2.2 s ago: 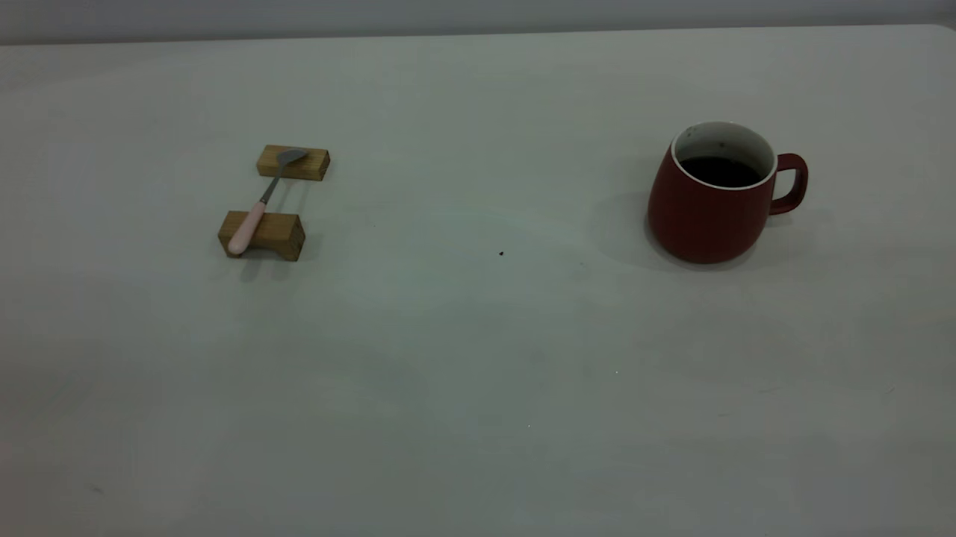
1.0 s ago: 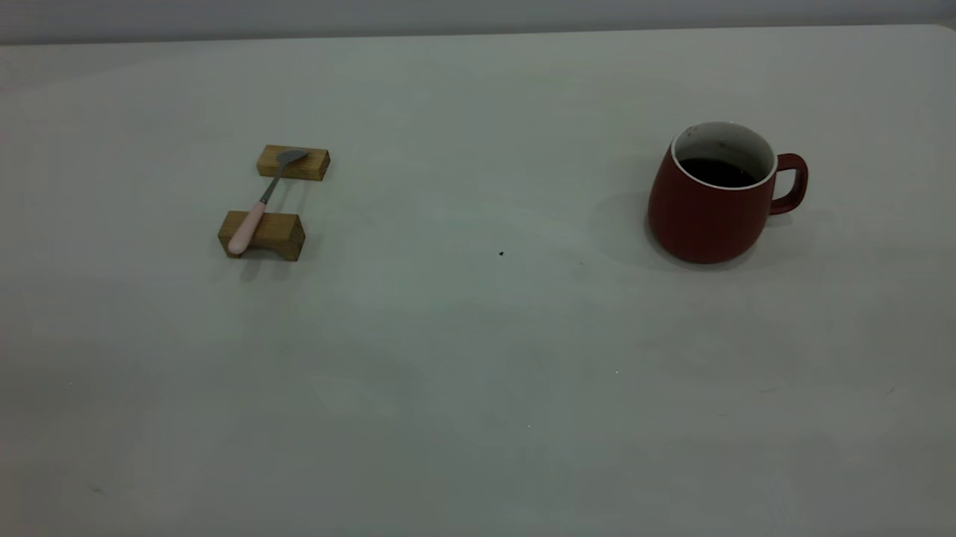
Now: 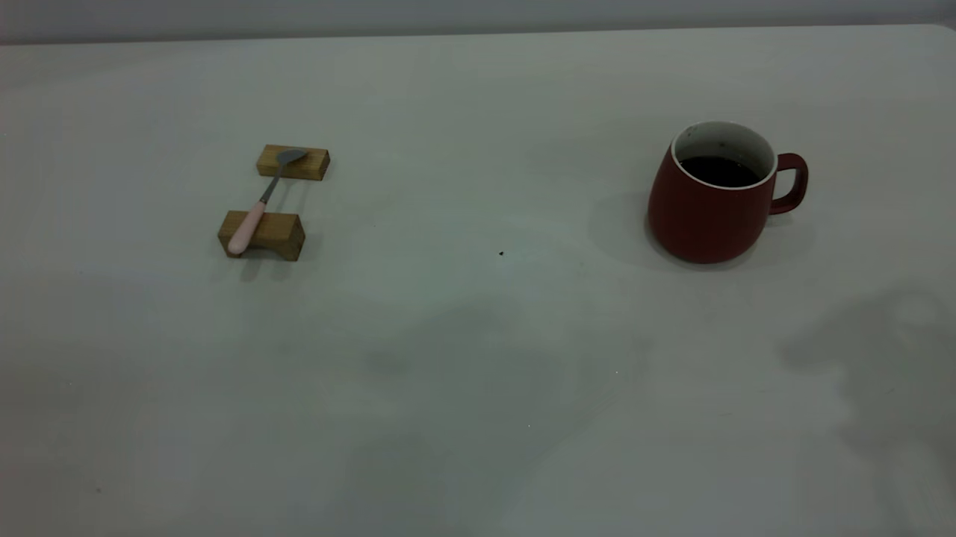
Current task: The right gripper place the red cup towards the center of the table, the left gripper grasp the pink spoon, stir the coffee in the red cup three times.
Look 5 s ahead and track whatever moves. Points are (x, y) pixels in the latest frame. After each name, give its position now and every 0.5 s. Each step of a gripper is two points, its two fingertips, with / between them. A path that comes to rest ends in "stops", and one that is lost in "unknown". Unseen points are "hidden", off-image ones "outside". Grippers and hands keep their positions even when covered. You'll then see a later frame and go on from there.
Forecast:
red cup: (720, 194) (720, 194) (712, 193) (704, 192) (629, 200) (567, 206) (505, 213) stops
right gripper: outside (864, 145)/(848, 128) (813, 181)/(803, 162) (762, 218)/(758, 196) (674, 221)/(671, 195) (604, 209)/(601, 177) (534, 196)/(531, 158) outside outside outside outside

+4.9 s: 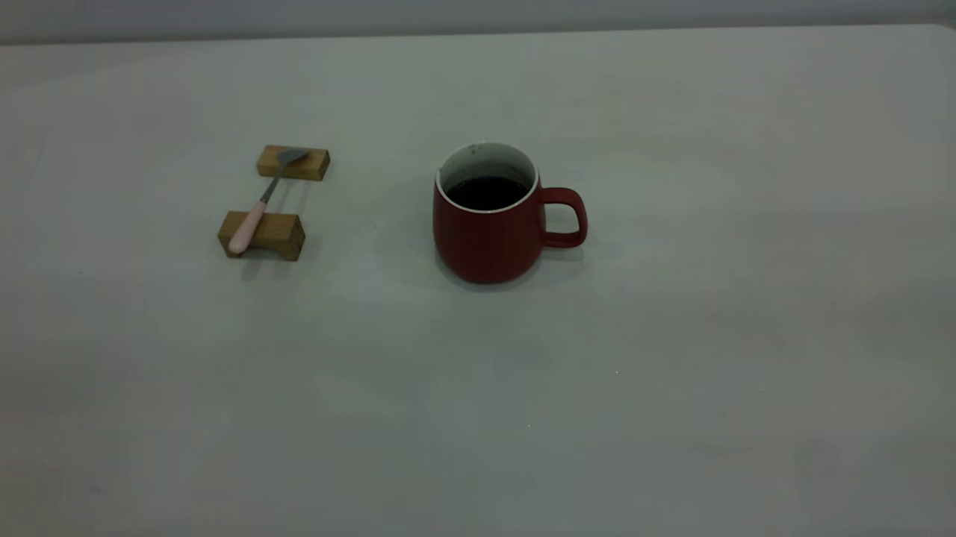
left gripper: outside outside outside outside outside outside (0, 45)/(31, 40) (141, 187)/(210, 185) (182, 228)/(246, 227) (215, 244)/(274, 245) (233, 245)/(254, 245)

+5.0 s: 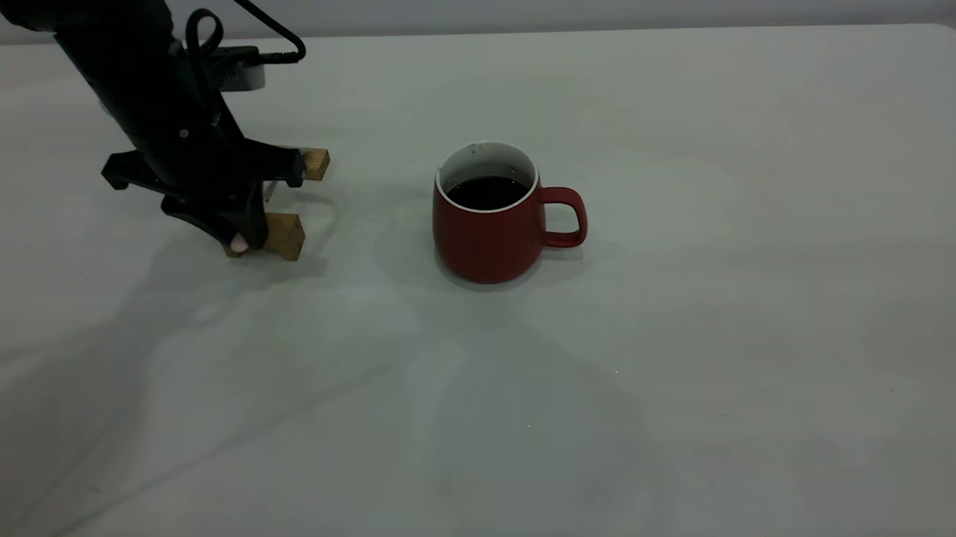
pink-handled spoon: (266, 201) (270, 108) (412, 26) (473, 57) (501, 131) (490, 151) (481, 168) (477, 179) (499, 163) (469, 186) (477, 188)
left gripper: (233, 245)/(254, 245) (244, 138)/(271, 133) outside outside (524, 86)/(536, 60) (517, 107)/(528, 82) (510, 127)/(520, 102) (501, 141)/(513, 114) (519, 119)/(530, 91) (489, 144)/(503, 116) (481, 131)/(500, 98)

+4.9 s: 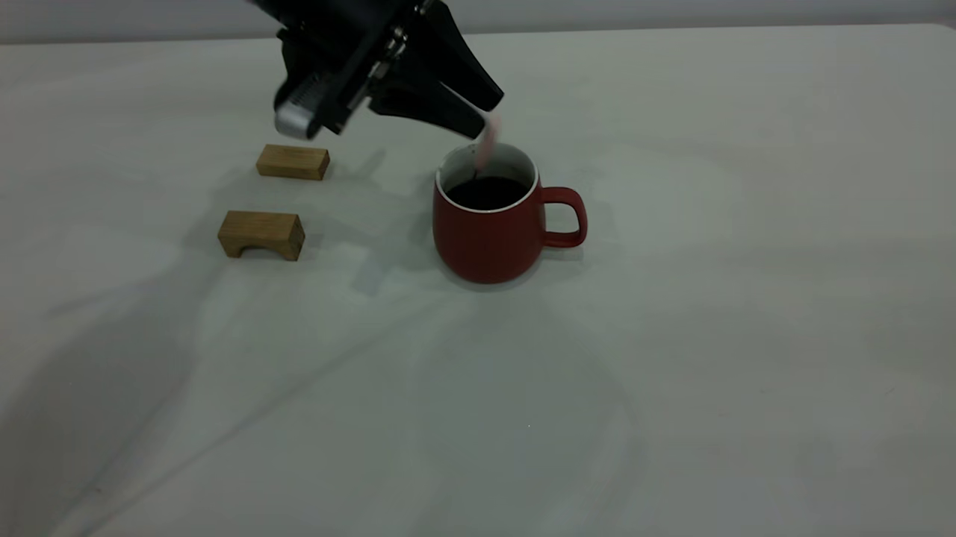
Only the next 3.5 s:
pink-handled spoon: (475, 185) (483, 199) (491, 213) stops

